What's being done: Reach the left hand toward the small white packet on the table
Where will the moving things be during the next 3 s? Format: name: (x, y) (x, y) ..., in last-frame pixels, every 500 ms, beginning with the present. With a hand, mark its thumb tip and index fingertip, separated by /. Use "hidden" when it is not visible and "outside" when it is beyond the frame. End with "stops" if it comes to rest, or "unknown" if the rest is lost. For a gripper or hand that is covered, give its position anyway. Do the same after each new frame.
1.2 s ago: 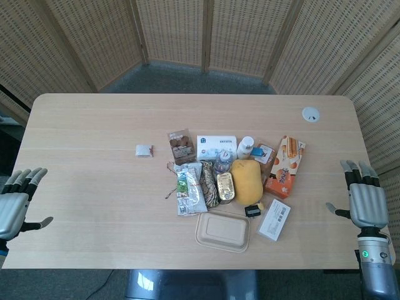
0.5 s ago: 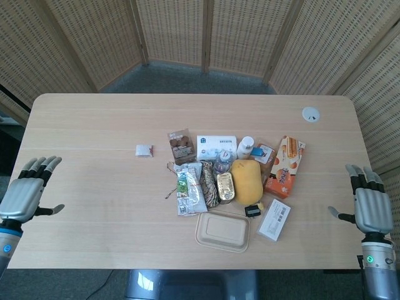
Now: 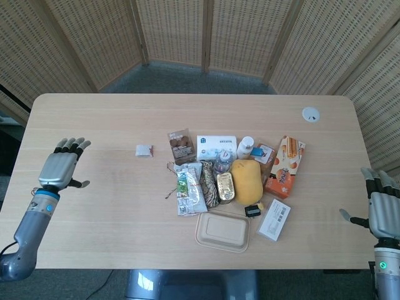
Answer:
left hand: (89, 182)/(89, 142) (104, 171)/(106, 141) (119, 166)/(121, 138) (130, 165)/(134, 138) (138, 165)/(141, 143) (142, 164)/(145, 149) (144, 160)/(144, 146)
right hand: (341, 210)/(362, 169) (349, 212)/(374, 171) (361, 215)/(391, 174) (375, 221)/(399, 179) (384, 226)/(399, 184) (389, 229)/(399, 187) (383, 227)/(399, 185)

